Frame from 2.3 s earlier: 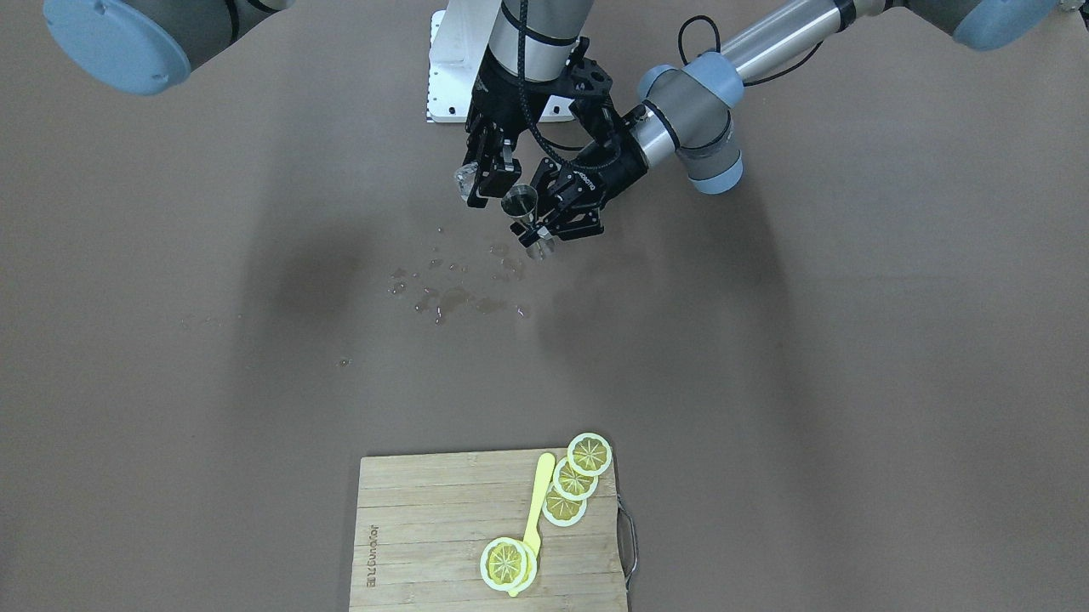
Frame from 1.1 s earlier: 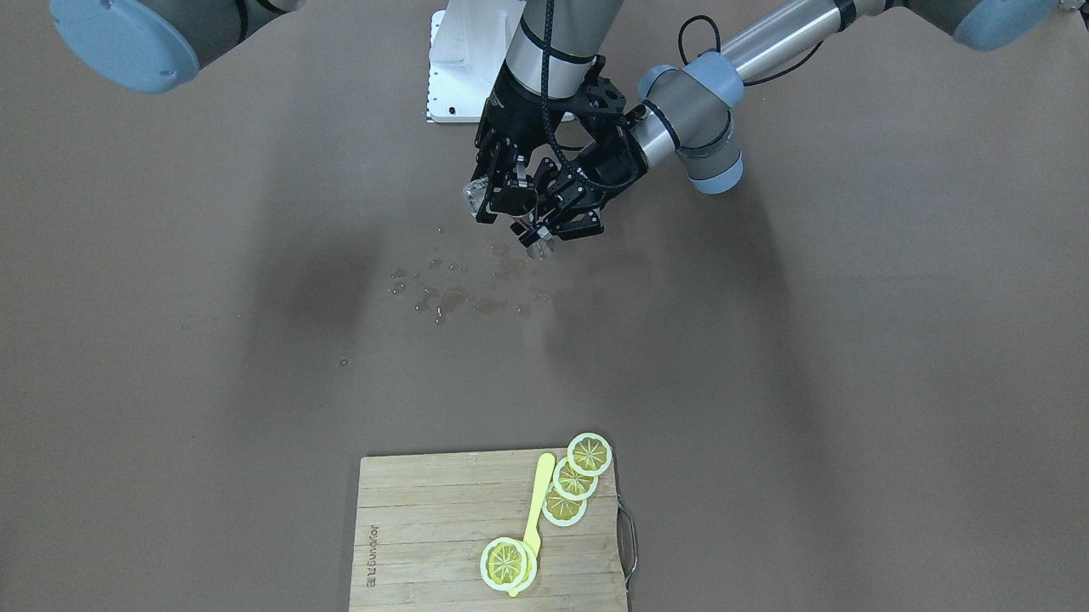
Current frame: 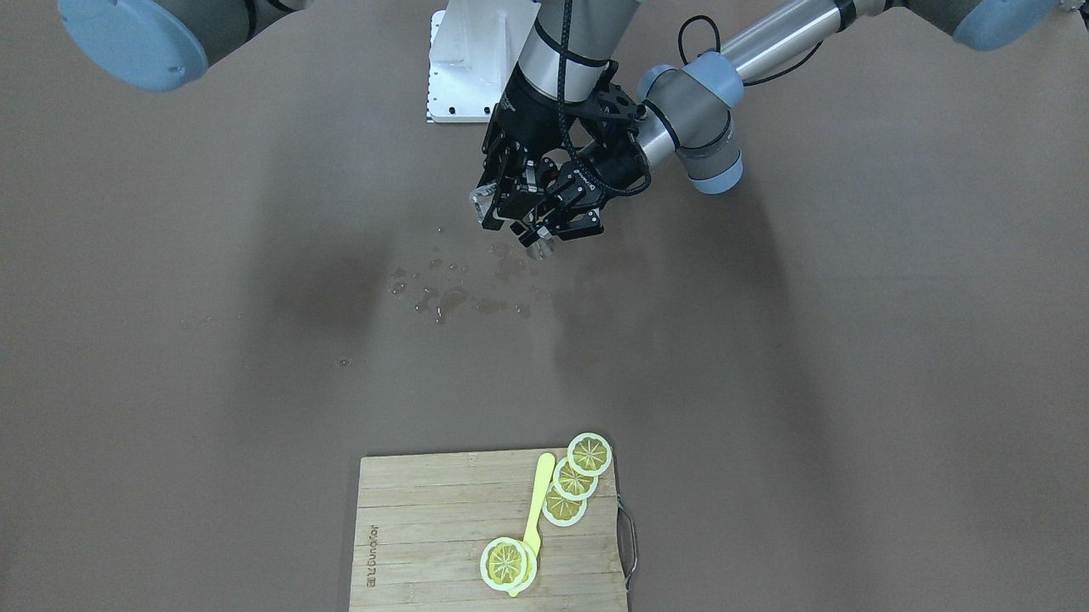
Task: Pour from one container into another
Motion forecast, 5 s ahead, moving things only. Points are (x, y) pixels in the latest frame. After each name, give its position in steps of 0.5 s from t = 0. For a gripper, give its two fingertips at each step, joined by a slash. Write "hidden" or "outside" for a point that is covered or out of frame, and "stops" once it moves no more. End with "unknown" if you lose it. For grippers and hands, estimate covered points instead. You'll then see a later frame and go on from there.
small clear glass cup: (490, 199) (489, 200) (483, 214) (473, 235) (464, 256) (429, 279) (391, 302) (334, 317) (250, 318) (165, 319) (123, 322)
steel jigger: (529, 221) (529, 221) (529, 221) (529, 221) (529, 221) (539, 225) (551, 229) (570, 236) (599, 249) (629, 262) (685, 280)
robot's left gripper: (519, 245)/(512, 235) (519, 245)/(512, 235) (519, 245)/(512, 235) (519, 245)/(512, 235) (520, 246)/(513, 236) (522, 247)/(515, 238) (534, 252)/(527, 242) (557, 259)/(548, 249) (583, 273)/(574, 264) (617, 290)/(606, 281) (670, 312)/(656, 304)
robot's right gripper: (481, 201)/(487, 229) (479, 203)/(486, 231) (481, 206)/(488, 234) (487, 218)/(491, 247) (465, 246)/(465, 279) (441, 273)/(438, 307) (407, 301)/(401, 337) (325, 327)/(315, 365) (230, 324)/(216, 362) (179, 317)/(167, 355) (150, 310)/(137, 345)

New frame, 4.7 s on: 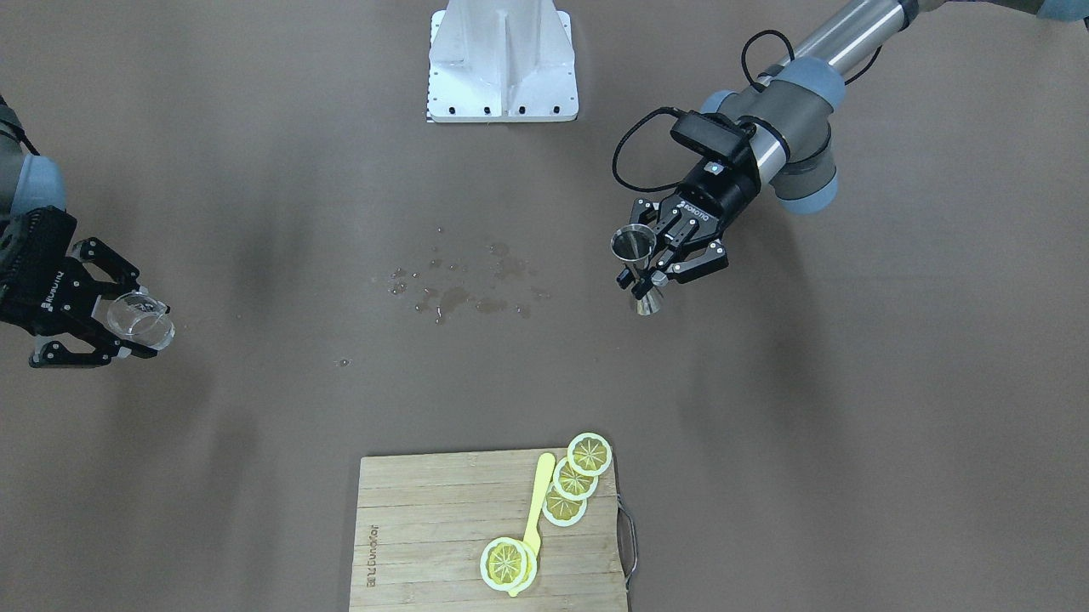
small clear glass cup: (134, 320) (116, 323) (132, 326) (166, 328) (189, 327) (206, 327) (210, 328) (213, 330) stops
steel jigger: (640, 267) (710, 287) (765, 303) (798, 316) (792, 328) (781, 342) (763, 352) (758, 347) (751, 341) (743, 335) (735, 328)
robot's left gripper: (634, 299)/(622, 290) (696, 321)/(682, 313) (777, 345)/(760, 339) (799, 346)/(782, 344) (795, 357)/(780, 356) (780, 372)/(765, 373) (765, 383)/(751, 384) (762, 382)/(748, 384) (758, 369)/(744, 372) (751, 357)/(737, 361) (747, 354)/(733, 357)
robot's right gripper: (166, 314)/(155, 351) (144, 313)/(129, 348) (155, 324)/(136, 358) (200, 321)/(182, 352) (221, 319)/(204, 348) (229, 320)/(214, 349) (233, 323)/(217, 352) (236, 325)/(220, 354) (239, 326)/(223, 355) (240, 319)/(218, 360) (242, 315)/(218, 360)

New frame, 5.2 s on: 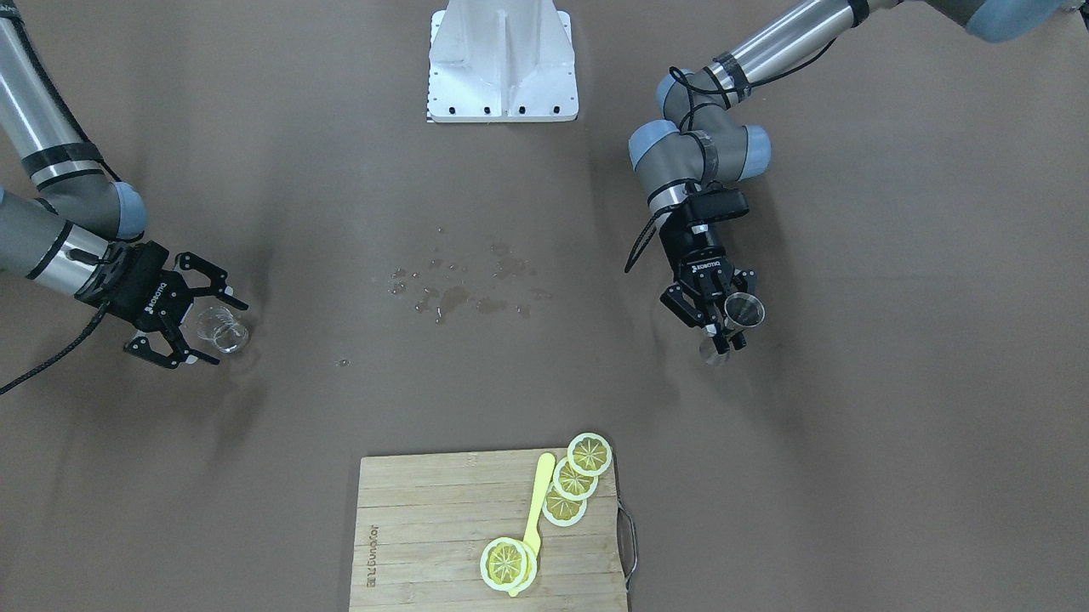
steel jigger: (732, 325) (722, 322) (712, 319) stops
robot's left gripper: (741, 351)/(728, 355) (730, 346)/(717, 349) (719, 343)/(706, 346) (715, 339)/(702, 342) (715, 339)/(702, 342) (715, 339)/(702, 342) (724, 336)/(696, 343) (727, 325)/(679, 336) (721, 296)/(664, 304) (748, 246)/(687, 251) (745, 221)/(678, 224)
robot's right gripper: (244, 312)/(218, 360) (239, 305)/(207, 362) (184, 323)/(138, 383) (105, 359)/(42, 418) (18, 374)/outside outside outside outside outside stops

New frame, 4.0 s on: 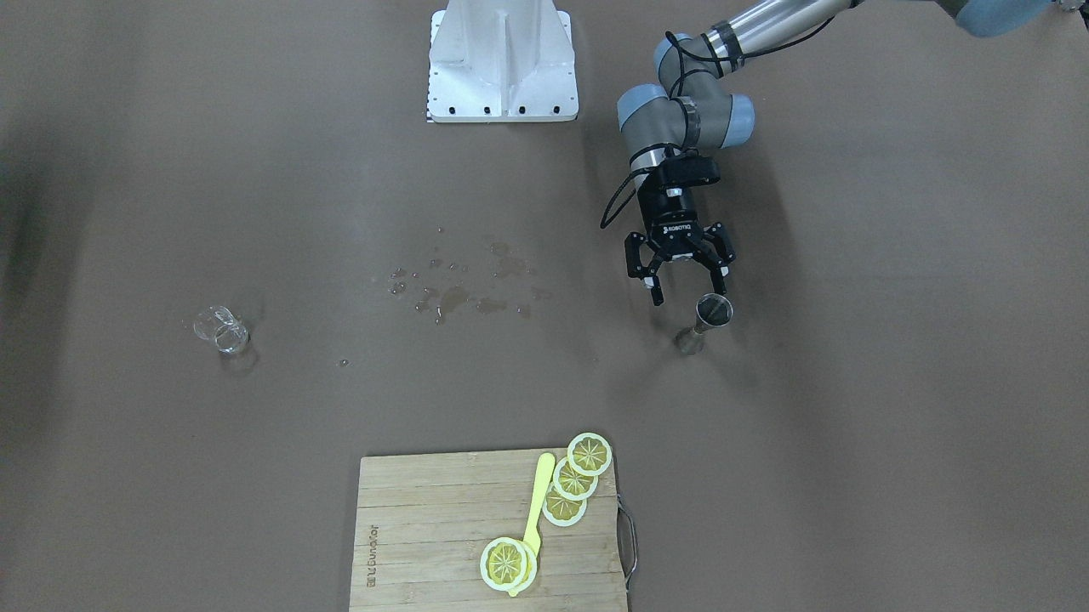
robot's left gripper: (721, 296)/(663, 305) (748, 246)/(687, 251) (746, 221)/(678, 224) (732, 210)/(660, 212) (713, 217)/(639, 215) (716, 257)/(638, 246) (786, 317)/(707, 306) (888, 355)/(812, 347) (957, 337)/(892, 341) (1032, 300)/(971, 302) outside/(1049, 250)

